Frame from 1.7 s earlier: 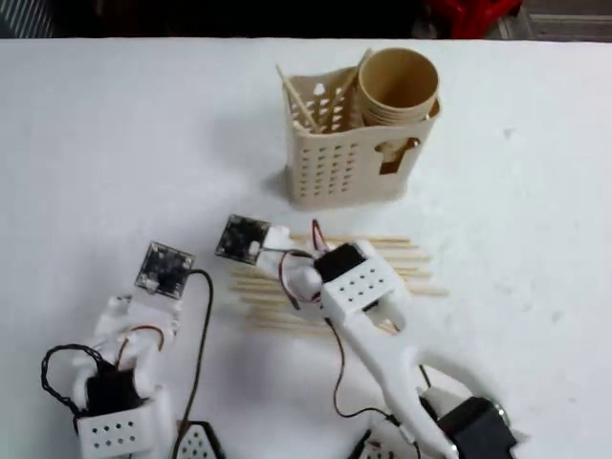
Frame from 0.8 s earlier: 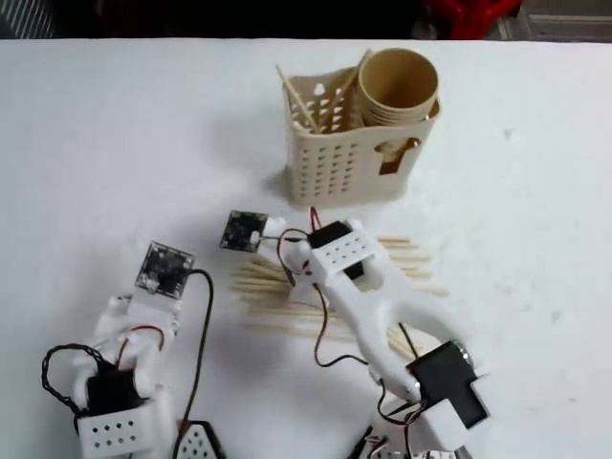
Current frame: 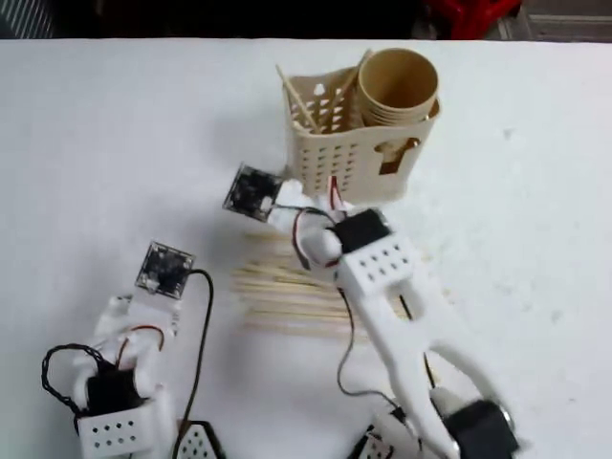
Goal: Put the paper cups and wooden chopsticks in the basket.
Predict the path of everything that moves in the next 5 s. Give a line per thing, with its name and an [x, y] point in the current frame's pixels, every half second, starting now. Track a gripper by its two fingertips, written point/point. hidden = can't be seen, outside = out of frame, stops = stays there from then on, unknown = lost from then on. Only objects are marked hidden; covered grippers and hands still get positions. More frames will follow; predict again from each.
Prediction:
wooden chopstick: [349, 294] [339, 335] [329, 376] [327, 394] [329, 394] [329, 392] hidden hidden hidden [344, 215] [338, 115]
wooden chopstick: [337, 291] [334, 295] [332, 300] [331, 306] stops
left gripper: [134, 330]/[145, 334] [134, 330]/[145, 334] [134, 330]/[145, 334] [134, 330]/[145, 334] [134, 330]/[145, 334] [121, 331]/[132, 334] [97, 334]/[109, 335] [94, 336]/[105, 337] [104, 333]/[115, 335] [127, 329]/[138, 332] [140, 328]/[151, 332]
right gripper: [336, 285]/[340, 275] [326, 289]/[334, 275] [316, 293]/[327, 274] [298, 338]/[310, 316] [284, 375]/[295, 352] [276, 387]/[288, 365] [272, 393]/[280, 378] [277, 377]/[283, 367] [297, 322]/[303, 314] [321, 191]/[331, 185] [319, 57]/[332, 53]

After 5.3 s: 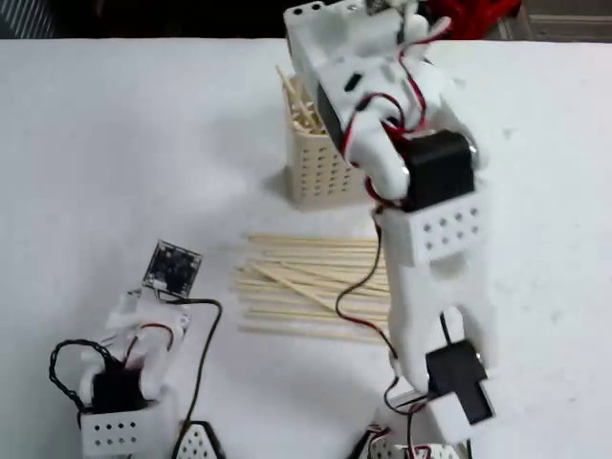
wooden chopstick: hidden [333, 62] [336, 69] [322, 88] hidden hidden [310, 97] stops
wooden chopstick: [330, 277] [330, 277] [330, 277] [330, 277] [330, 277] [330, 277] [330, 277] [330, 277] [330, 277] [335, 282] [339, 247]
wooden chopstick: [331, 308] [331, 308] [331, 308] [331, 308] [331, 308] [331, 308] [331, 308] [331, 308] [331, 306] [331, 299] [324, 297]
right gripper: [314, 11]/[326, 8] [325, 21]/[337, 18] [331, 42]/[343, 40] [332, 45]/[355, 42] [332, 75]/[361, 69] [335, 134]/[360, 122] [328, 306]/[341, 285] [331, 322]/[343, 300] [323, 314]/[335, 294] [325, 296]/[330, 287] [312, 234]/[319, 227]

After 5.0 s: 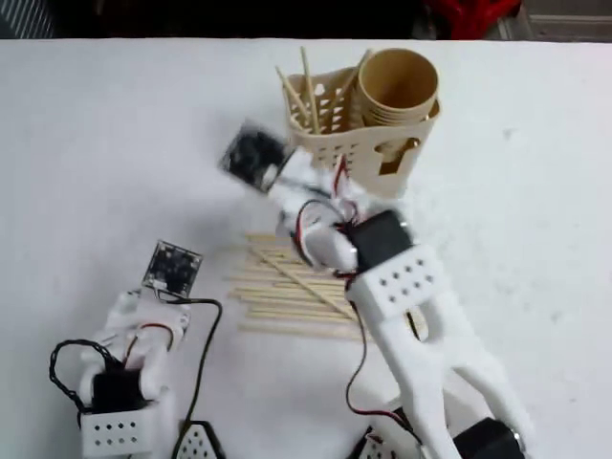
wooden chopstick: [339, 247] [304, 67] hidden hidden [301, 108] [301, 108] [301, 108] [301, 108] [301, 108] [301, 108] hidden
wooden chopstick: [324, 297] [324, 297] [324, 297] [324, 297] [324, 297] [325, 297] [327, 295] [333, 283] [339, 271] [298, 100] [306, 72]
wooden chopstick: [346, 256] [346, 256] [346, 256] [346, 256] [346, 256] [346, 256] [346, 256] [345, 258] [344, 260] [308, 110] hidden
right gripper: [312, 234]/[319, 227] [270, 21]/[283, 15] [290, 34]/[302, 30] [291, 44]/[316, 36] [307, 117]/[332, 104] [314, 281]/[328, 259] [325, 298]/[337, 275] [329, 285]/[339, 270] [334, 273]/[340, 264] [293, 105]/[307, 99] [270, 23]/[283, 17]

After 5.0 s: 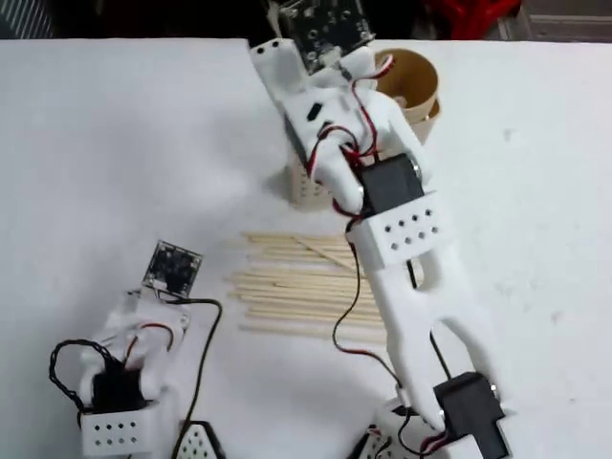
wooden chopstick: [306, 72] hidden hidden hidden [302, 103] [302, 103] [302, 103] [302, 103] [302, 103] hidden hidden
wooden chopstick: [369, 276] [369, 276] [369, 276] [369, 276] [369, 276] [370, 276] [376, 276] hidden hidden [316, 72] [314, 64]
right gripper: [270, 23]/[283, 17] [280, 40]/[300, 32] [290, 58]/[317, 48] [311, 143]/[335, 128] [340, 274]/[355, 253] [352, 303]/[363, 282] [357, 279]/[364, 265] [358, 269]/[365, 259] [349, 232]/[358, 226] [308, 74]/[320, 69] [293, 29]/[306, 25]

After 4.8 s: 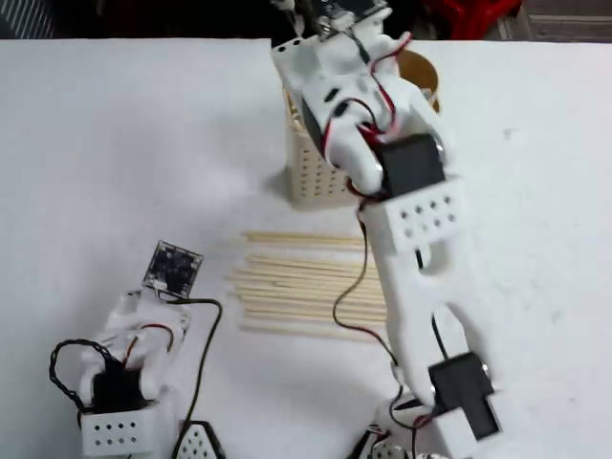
wooden chopstick: [314, 62] [314, 67] hidden [306, 105] stops
wooden chopstick: [327, 334] [327, 334] [327, 334] [327, 334] [327, 334] [327, 334] [327, 335] [327, 335] [330, 333] [334, 329] [338, 325]
right gripper: [290, 25]/[302, 20] [298, 36]/[311, 32] [300, 51]/[330, 42] [335, 145]/[362, 132] [345, 280]/[361, 259] [334, 328]/[343, 303] [338, 318]/[346, 299] [343, 308]/[349, 295] [340, 310]/[346, 298] [334, 315]/[340, 302] [329, 319]/[335, 306]

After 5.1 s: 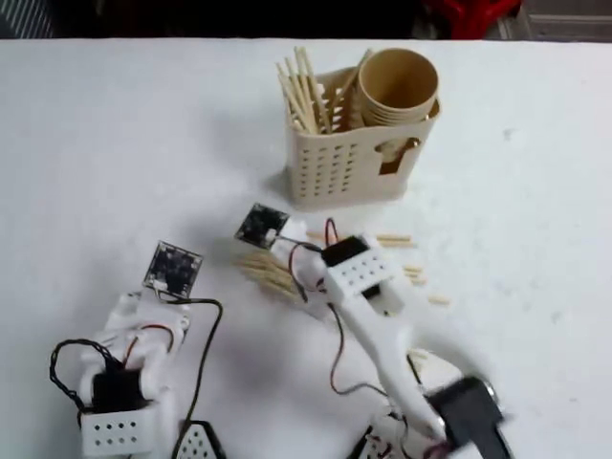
wooden chopstick: [346, 312] hidden [279, 81] [306, 67] hidden [309, 100] [309, 100] [309, 100] [309, 100] [309, 100] hidden
wooden chopstick: [363, 289] [363, 289] [363, 289] [363, 289] [363, 289] [363, 289] [363, 289] [365, 295] [367, 284] hidden [295, 62]
right gripper: [337, 316]/[341, 306] [329, 291]/[336, 283] [259, 55]/[273, 49] [273, 29]/[289, 22] [273, 49]/[303, 37] [295, 251]/[312, 229] [312, 312]/[324, 289] [319, 304]/[326, 291] [323, 284]/[329, 274] [278, 149]/[291, 141] [252, 19]/[266, 12]

